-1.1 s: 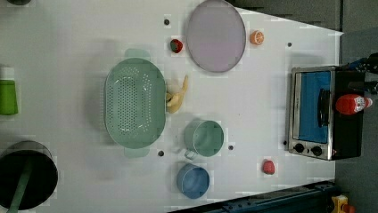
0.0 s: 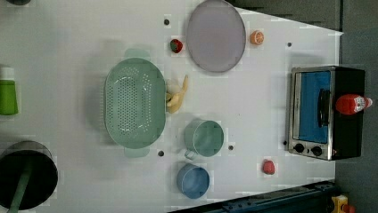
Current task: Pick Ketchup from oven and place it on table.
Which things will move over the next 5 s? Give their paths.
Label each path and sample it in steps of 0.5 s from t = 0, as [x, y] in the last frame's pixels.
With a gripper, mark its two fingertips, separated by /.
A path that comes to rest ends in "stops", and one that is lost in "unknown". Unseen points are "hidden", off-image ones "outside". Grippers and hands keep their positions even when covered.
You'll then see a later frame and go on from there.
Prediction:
red ketchup bottle: [352, 104] [352, 105] [352, 107] [351, 107] [351, 105] [362, 104] [366, 92] [358, 69] [309, 83] [264, 100] [247, 120]
robot gripper: outside outside outside [357, 96]/[359, 120] [357, 96]/[358, 115] [367, 96]/[369, 115] [365, 84]/[372, 99] [348, 63]/[363, 71] [299, 78]/[314, 87] [255, 96]/[270, 104] [240, 112]/[254, 118]

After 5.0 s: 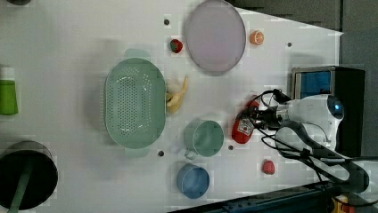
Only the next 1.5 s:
robot gripper: [239, 114]/[252, 119] [249, 102]/[265, 115] [306, 77]/[320, 101] outside

